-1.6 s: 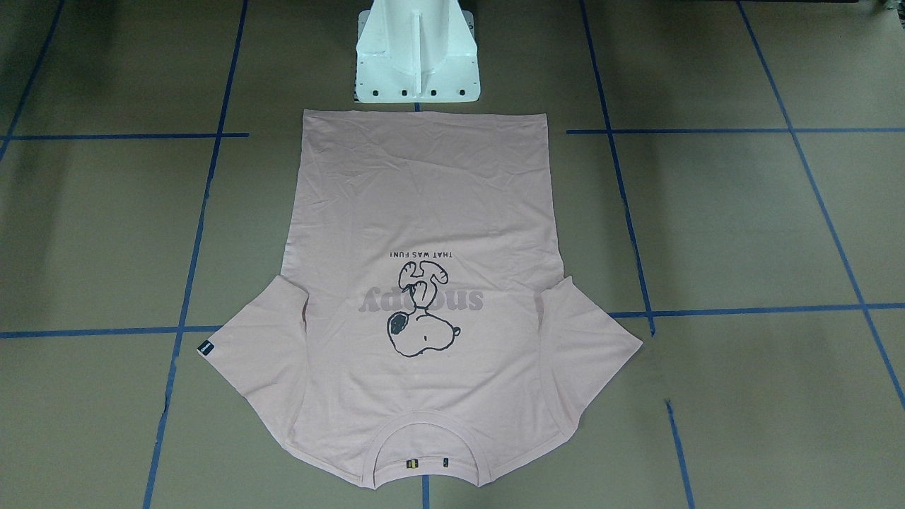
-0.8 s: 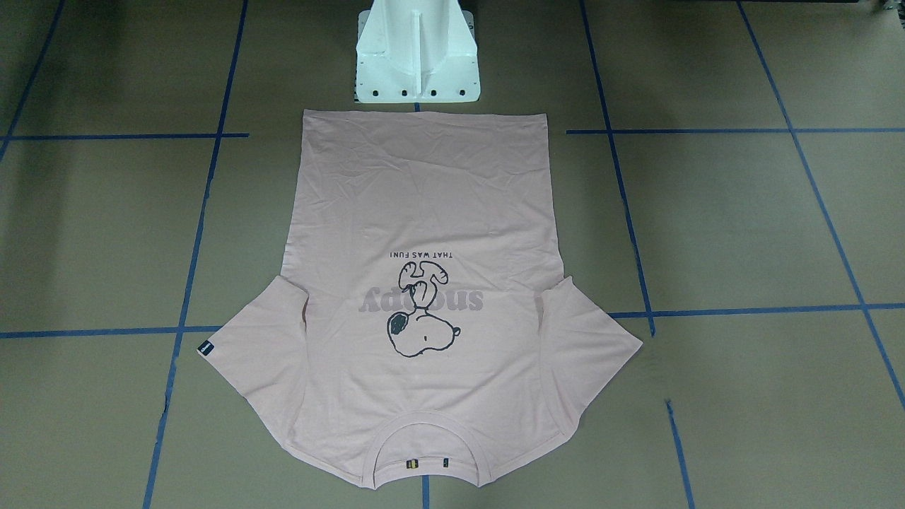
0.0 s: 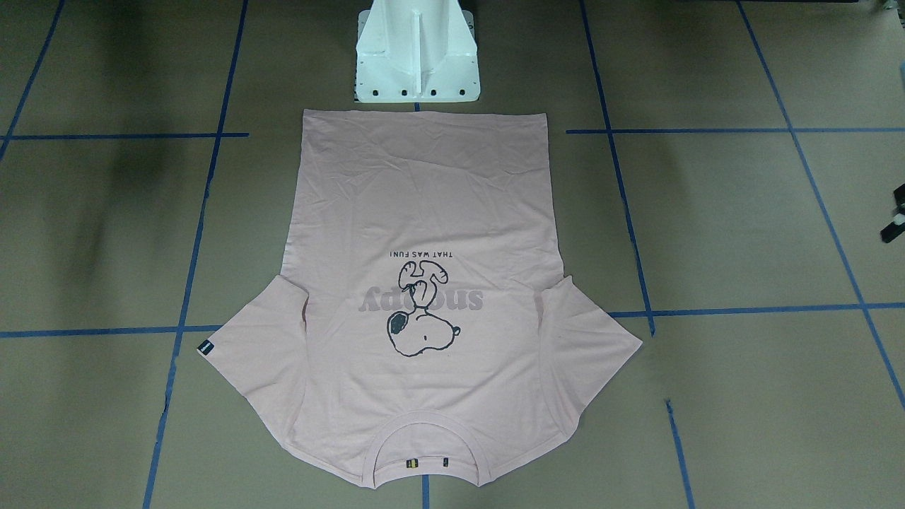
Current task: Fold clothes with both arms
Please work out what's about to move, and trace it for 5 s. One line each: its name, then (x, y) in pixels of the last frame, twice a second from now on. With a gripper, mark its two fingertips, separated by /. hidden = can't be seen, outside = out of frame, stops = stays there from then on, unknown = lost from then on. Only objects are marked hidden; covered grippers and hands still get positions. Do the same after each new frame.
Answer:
robot's left gripper: outside/(869, 249) (834, 333)/(773, 310) (806, 342)/(748, 323) (806, 345)/(747, 328) (806, 344)/(747, 326) (807, 344)/(748, 326) (806, 343)/(748, 325) (807, 343)/(749, 325) (808, 342)/(749, 324) (796, 343)/(738, 327) (706, 334)/(655, 331)
robot's right gripper: (15, 315)/outside (169, 338)/(107, 354) (222, 339)/(168, 348) (228, 344)/(174, 352) (231, 349)/(187, 356) (229, 353)/(206, 356) (240, 349)/(239, 350) (320, 349)/(320, 349) (366, 377)/(364, 378) (398, 368)/(367, 373) (383, 307)/(327, 311)

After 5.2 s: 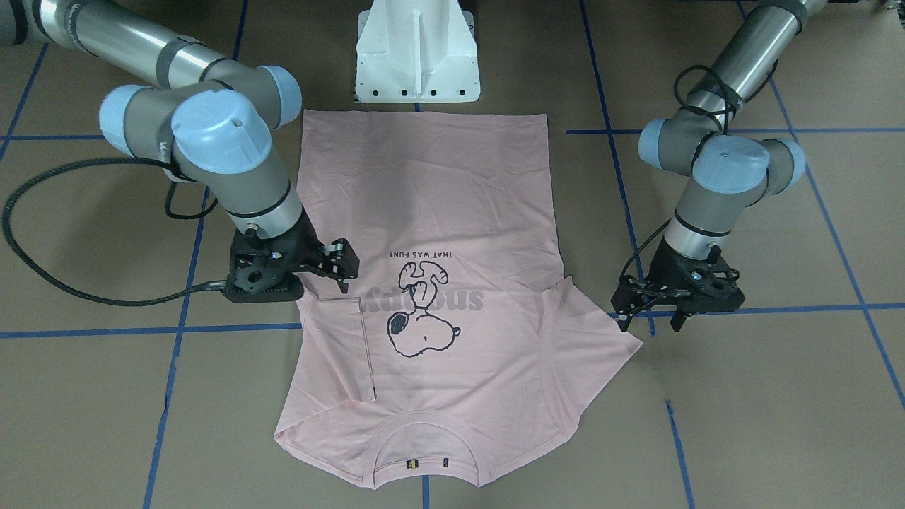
robot's left gripper: (673, 329)/(624, 329) (653, 334)/(608, 336) (646, 338)/(610, 339) (634, 340)/(613, 340) (602, 327)/(601, 327) (517, 329)/(517, 329) (490, 345)/(488, 346) (496, 322)/(450, 324) (536, 245)/(487, 245) (576, 209)/(529, 207) (582, 206)/(534, 203)
robot's right gripper: (345, 290)/(287, 293) (309, 277)/(248, 281) (306, 275)/(246, 279) (301, 276)/(241, 280) (295, 278)/(236, 281) (293, 273)/(234, 277) (294, 267)/(235, 271) (300, 260)/(242, 263) (322, 189)/(272, 188) (342, 127)/(299, 125) (334, 119)/(292, 116)

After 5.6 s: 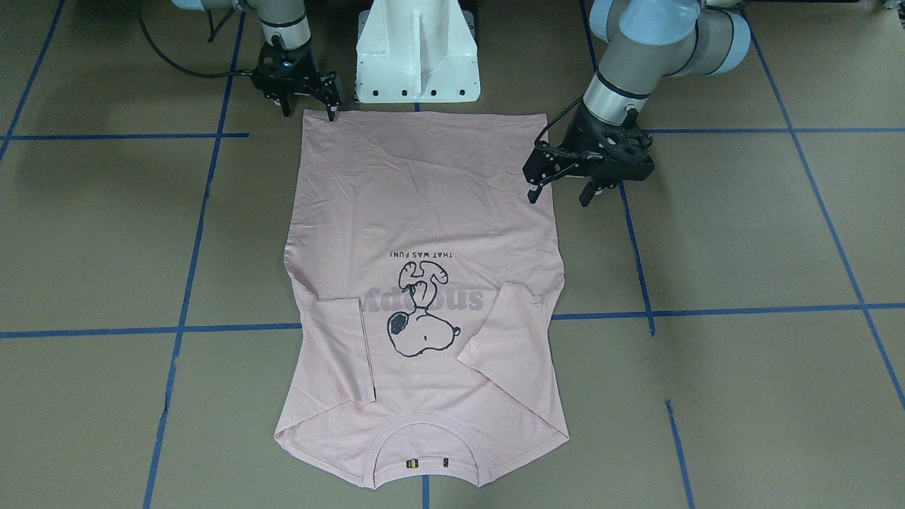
robot's left gripper: (579, 206)/(532, 202) (579, 205)/(531, 202) (579, 205)/(531, 202) (584, 194)/(539, 194) (562, 137)/(523, 142) (554, 125)/(516, 130) (557, 128)/(520, 134) (554, 125)/(519, 130) (544, 126)/(528, 128) (535, 123)/(534, 123) (536, 103)/(535, 103)
robot's right gripper: (332, 122)/(291, 118) (328, 122)/(298, 119) (314, 119)/(313, 119) (314, 116)/(313, 116) (316, 113)/(315, 113) (318, 112)/(317, 112) (319, 110)/(319, 110) (319, 108)/(318, 108) (319, 108)/(318, 108) (318, 108)/(317, 107) (315, 87)/(314, 87)

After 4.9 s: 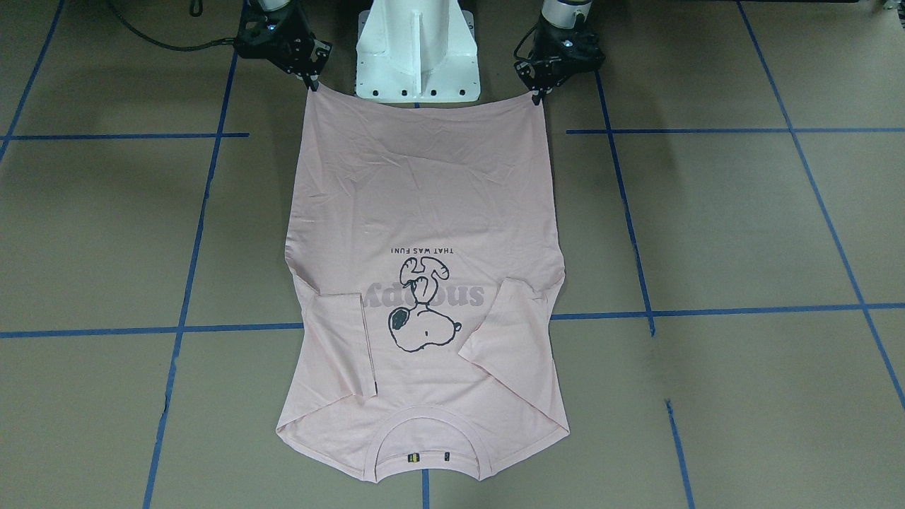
pink Snoopy T-shirt: (423, 287) (415, 251) (409, 218) (409, 223) (408, 241) (407, 263) (406, 285) (406, 293) stops
robot's left gripper: (536, 105)/(536, 105) (532, 79)/(532, 79) (525, 45)/(524, 45) (525, 63)/(524, 63) (547, 131)/(546, 131) (552, 228)/(551, 228) (567, 302)/(566, 303) (569, 324)/(568, 324) (566, 339)/(565, 339) (556, 341)/(555, 341) (572, 335)/(539, 342)
robot's right gripper: (316, 92)/(315, 92) (302, 45)/(301, 46) (300, 31)/(299, 31) (287, 81)/(286, 81) (274, 161)/(273, 162) (276, 236)/(275, 236) (251, 302)/(250, 302) (254, 338)/(253, 338) (253, 362)/(252, 362) (262, 365)/(260, 365) (287, 354)/(251, 352)

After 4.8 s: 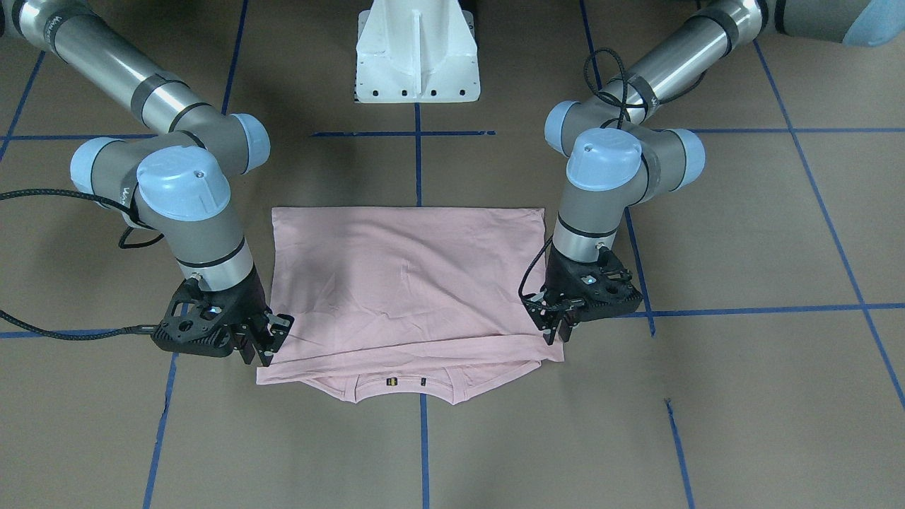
pink Snoopy T-shirt: (407, 298) (407, 298) (407, 298) (407, 298) (407, 298) (387, 270) (363, 237) (352, 210) (348, 194) stops
robot's left gripper: (562, 339)/(548, 342) (577, 325)/(527, 334) (570, 313)/(520, 321) (560, 301)/(510, 309) (558, 298)/(509, 307) (558, 298)/(508, 306) (551, 284)/(499, 291) (530, 262)/(478, 267) (510, 217)/(463, 224) (508, 176)/(468, 189) (507, 170)/(469, 184)
robot's right gripper: (272, 364)/(253, 362) (290, 309)/(237, 307) (300, 236)/(253, 232) (301, 221)/(257, 217) (287, 221)/(275, 220) (281, 205)/(280, 205) (278, 133)/(277, 133) (301, 73)/(300, 73) (326, 73)/(291, 76) (329, 95)/(287, 98) (328, 102)/(285, 105)

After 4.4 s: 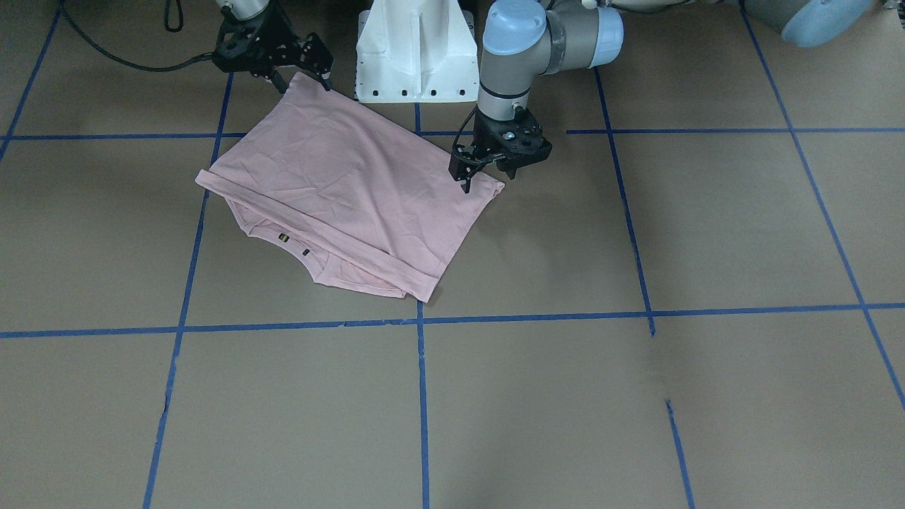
pink Snoopy T-shirt: (348, 194) (348, 194) (348, 194) (350, 196) (352, 198) (369, 214) (389, 235) (404, 260) (412, 288) (417, 296) (420, 299)
robot's left gripper: (508, 180)/(466, 192) (507, 170)/(469, 184) (506, 174)/(473, 187) (506, 180)/(477, 191) (492, 192)/(491, 192) (507, 223)/(507, 224) (517, 297)/(517, 297) (498, 354)/(497, 354) (503, 393)/(503, 394) (515, 405)/(510, 406) (536, 368)/(493, 377)
robot's right gripper: (330, 91)/(288, 94) (327, 101)/(285, 104) (328, 102)/(286, 105) (328, 103)/(285, 106) (327, 104)/(285, 107) (327, 104)/(285, 107) (327, 104)/(284, 107) (327, 107)/(284, 110) (325, 111)/(283, 113) (326, 116)/(284, 119) (327, 123)/(285, 125)

